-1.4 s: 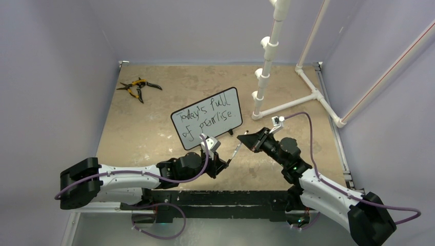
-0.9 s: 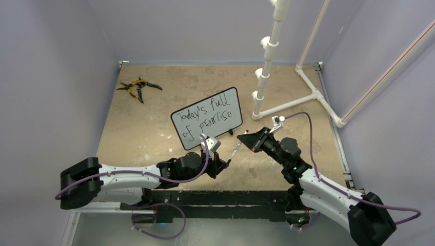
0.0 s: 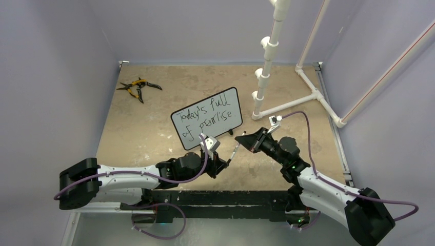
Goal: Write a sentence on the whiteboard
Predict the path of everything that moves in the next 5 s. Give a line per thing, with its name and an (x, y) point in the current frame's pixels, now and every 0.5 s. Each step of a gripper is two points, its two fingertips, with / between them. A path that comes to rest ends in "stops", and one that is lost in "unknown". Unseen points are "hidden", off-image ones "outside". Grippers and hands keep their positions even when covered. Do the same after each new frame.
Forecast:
robot's left gripper: (228, 162)/(228, 163) (229, 160)/(230, 160) (233, 157)/(233, 157) (226, 156)/(235, 164) (228, 163)/(236, 170) (235, 163)/(236, 164) (234, 164)/(235, 165) stops
robot's right gripper: (236, 138)/(236, 138) (236, 138)/(236, 138) (237, 138)/(238, 138) (238, 141)/(238, 141) (238, 141)/(238, 141) (238, 141)/(238, 141) (236, 145)/(236, 145) (235, 149)/(236, 148) stops

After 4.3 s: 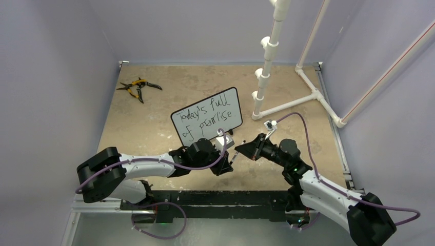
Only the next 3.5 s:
white marker with black cap: (237, 153) (237, 152) (237, 152) (236, 150) (236, 147) (250, 159) (256, 157) (256, 158)
robot's left gripper: (232, 166)/(233, 167) (232, 165)/(233, 166) (232, 164)/(233, 165) (231, 163)/(232, 164) (232, 158)/(232, 159) (222, 117)/(232, 126) (187, 80)/(203, 83) (129, 93)/(152, 88)
robot's right gripper: (234, 150)/(235, 150) (234, 150)/(234, 150) (234, 149)/(234, 149) (232, 149)/(233, 149) (234, 142)/(234, 142) (251, 151)/(252, 151) (253, 139)/(271, 147) (279, 101)/(297, 109)

